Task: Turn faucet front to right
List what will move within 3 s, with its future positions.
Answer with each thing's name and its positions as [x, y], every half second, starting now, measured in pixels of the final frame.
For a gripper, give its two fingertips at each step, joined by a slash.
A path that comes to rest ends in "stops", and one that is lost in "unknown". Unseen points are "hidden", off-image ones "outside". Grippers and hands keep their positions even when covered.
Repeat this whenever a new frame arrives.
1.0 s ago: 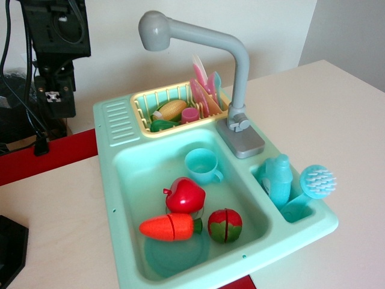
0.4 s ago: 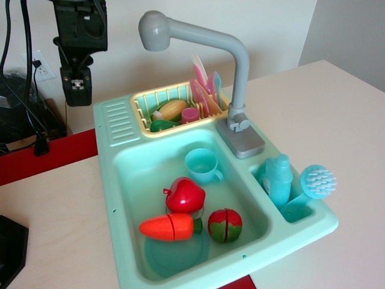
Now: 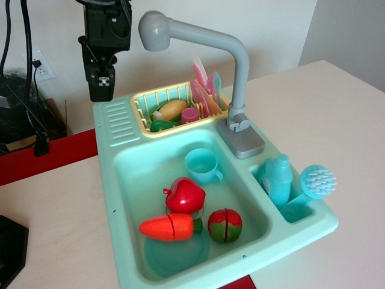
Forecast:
gray toy faucet: [203, 49] [203, 49] [203, 52] [217, 67] [224, 70] stops
black robot gripper: [102, 100]/[96, 83] [130, 100]/[122, 83] [150, 106]/[142, 87] [154, 127]/[147, 103] [150, 134]/[146, 107] [119, 125]/[117, 99] [87, 116]/[88, 92]

